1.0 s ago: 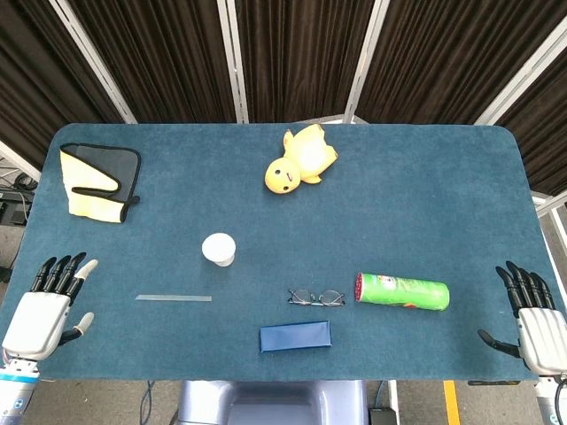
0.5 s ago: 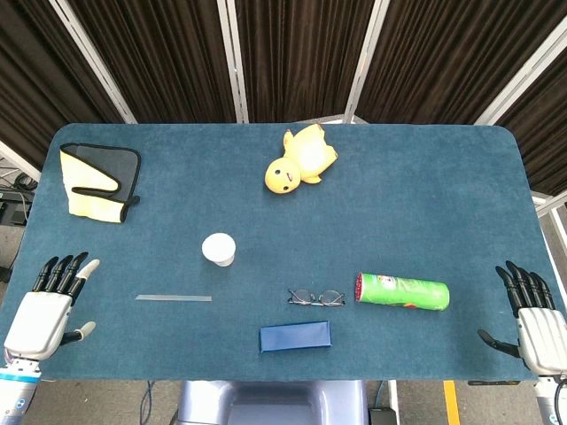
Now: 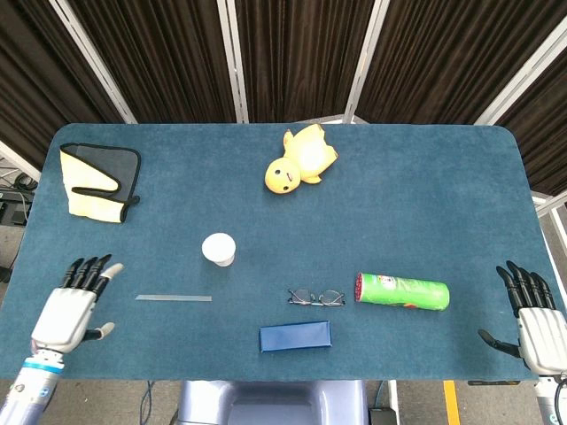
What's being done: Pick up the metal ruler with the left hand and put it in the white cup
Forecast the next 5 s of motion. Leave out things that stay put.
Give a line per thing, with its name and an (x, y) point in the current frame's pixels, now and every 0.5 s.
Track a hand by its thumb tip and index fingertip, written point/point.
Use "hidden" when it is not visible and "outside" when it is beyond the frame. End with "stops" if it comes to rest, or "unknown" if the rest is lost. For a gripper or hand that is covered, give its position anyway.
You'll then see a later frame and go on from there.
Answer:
thin metal ruler: (174, 298) (174, 298) (174, 298) (174, 298) (174, 298) (176, 296) (189, 271) (213, 246) (227, 241) stops
left robot hand: (112, 325)/(121, 266) (154, 318)/(156, 293) (173, 306)/(177, 293) (177, 303)/(180, 294) (179, 302)/(181, 295) (182, 300)/(184, 293) (195, 275)/(197, 268) (214, 250)/(216, 242) (229, 243)/(230, 235) (233, 246)/(234, 236) (221, 249)/(223, 230)

